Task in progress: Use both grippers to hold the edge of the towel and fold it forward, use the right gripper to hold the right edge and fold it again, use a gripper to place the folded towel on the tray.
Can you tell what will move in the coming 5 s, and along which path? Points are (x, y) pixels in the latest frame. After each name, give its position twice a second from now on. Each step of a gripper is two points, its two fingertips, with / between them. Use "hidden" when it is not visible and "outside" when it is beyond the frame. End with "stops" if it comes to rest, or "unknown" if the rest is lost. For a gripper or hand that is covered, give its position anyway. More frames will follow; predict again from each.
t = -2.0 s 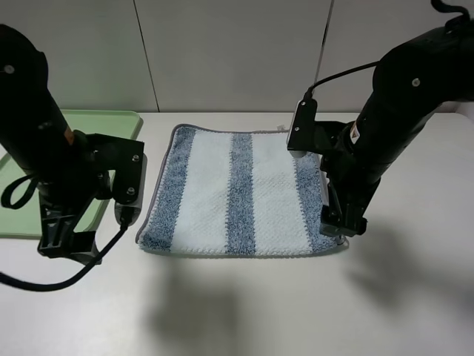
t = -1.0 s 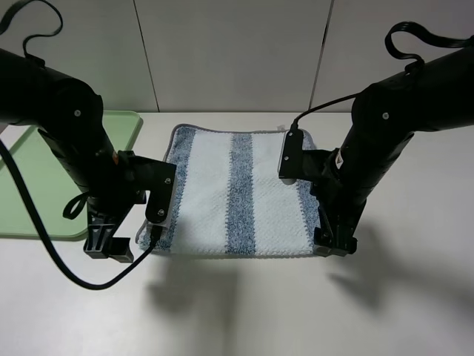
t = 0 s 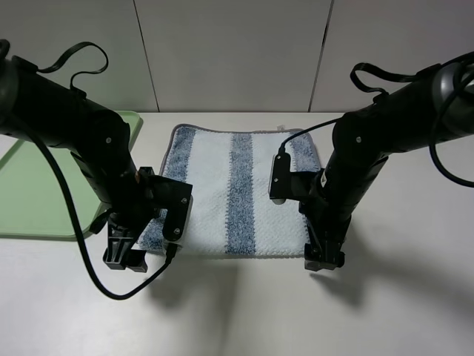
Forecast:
blue and white striped towel: (241, 193) (241, 193) (241, 193) (241, 195) (240, 197) (238, 197) (236, 199) (234, 206) (236, 215) (237, 217) (239, 219)
left gripper: (146, 271)/(153, 222) (152, 267)/(159, 220) (154, 271)/(160, 230) (157, 259)/(160, 238) (152, 245)/(153, 240) (143, 242)/(144, 237) (133, 241)/(135, 236) (123, 245)/(124, 239) (120, 251)/(122, 244) (127, 241)/(128, 235) (134, 232)/(135, 226)
right gripper: (308, 269)/(307, 223) (309, 276)/(307, 231) (309, 275)/(307, 231) (308, 268)/(307, 235) (306, 245)/(306, 240) (310, 240)/(310, 234) (315, 235)/(314, 229) (322, 235)/(321, 228) (333, 238)/(333, 230) (334, 224)/(334, 217) (335, 210)/(335, 203)

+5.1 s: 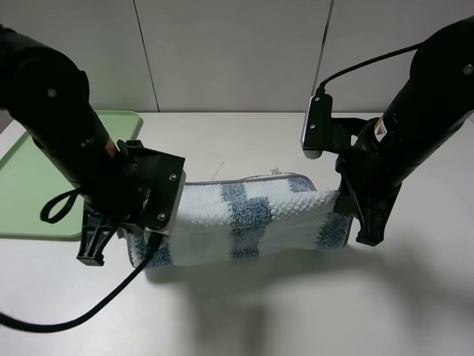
left gripper: (135, 231)/(136, 225) (143, 218)/(144, 212) (147, 200)/(148, 195) (153, 201)/(155, 196) (159, 203)/(161, 190) (167, 222)/(170, 180) (170, 213)/(173, 170) (175, 188)/(177, 145) (166, 169)/(167, 124) (140, 152)/(138, 95) (85, 148)/(62, 109)
right gripper: (335, 208)/(335, 201) (328, 201)/(327, 195) (315, 195)/(315, 190) (314, 191)/(313, 186) (313, 191)/(310, 179) (318, 203)/(311, 168) (321, 196)/(319, 162) (321, 189)/(326, 154) (319, 189)/(327, 155) (316, 194)/(334, 162) (312, 201)/(344, 175)

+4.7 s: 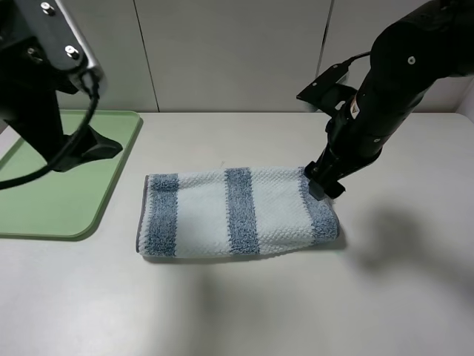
left gripper: (121, 149)/(118, 83) (58, 147)/(22, 128) outside outside outside outside outside outside outside outside outside
right gripper: (315, 198)/(338, 168) (310, 204)/(348, 180) (299, 202)/(345, 182) (289, 201)/(342, 185) (286, 200)/(341, 185) (285, 200)/(340, 185) (284, 198)/(340, 184) (277, 186)/(334, 178) (278, 188)/(336, 182) (283, 190)/(338, 188) (295, 207)/(346, 202)

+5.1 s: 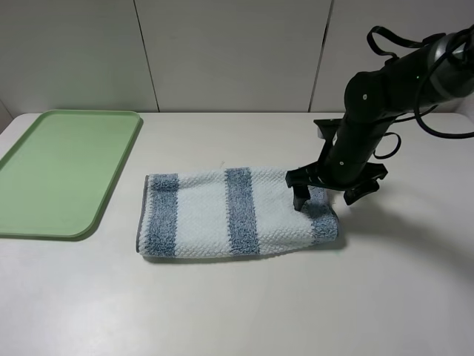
blue and white striped towel: (238, 213) (238, 213) (238, 213) (248, 212) (255, 210) (273, 205) (296, 199) (320, 192) (336, 189) (331, 193) (324, 197)
right gripper: (297, 210)/(347, 204) (295, 214)/(341, 209) (295, 214)/(340, 208) (308, 210)/(317, 208) (315, 205)/(321, 204) (332, 189)/(338, 187) (354, 176)/(360, 174) (376, 163)/(382, 160) (388, 156)/(394, 154) (374, 159)/(379, 157) (356, 164)/(362, 162)

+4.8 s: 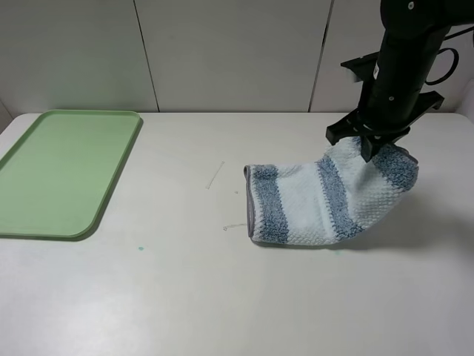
blue and white striped towel: (329, 196) (319, 198) (309, 201) (301, 202) stops
right gripper: (366, 161)/(372, 159) (346, 167)/(352, 165) (326, 173)/(332, 171) (307, 177)/(319, 174) (294, 171)/(334, 162) (294, 164)/(357, 150) (347, 159)/(416, 142) (423, 193)/(473, 182) outside outside outside

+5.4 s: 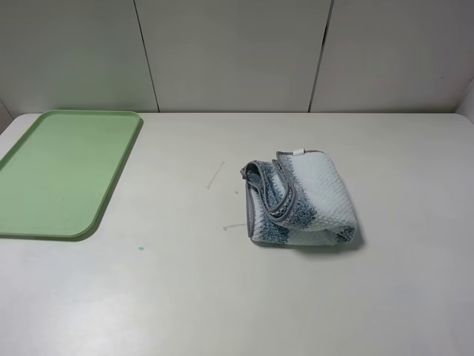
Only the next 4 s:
left gripper: outside outside outside (47, 148)/(0, 159) (128, 142)/(62, 152) (227, 146)/(163, 156) (281, 161)/(218, 172) (302, 172)/(241, 185) (299, 188)/(239, 198)

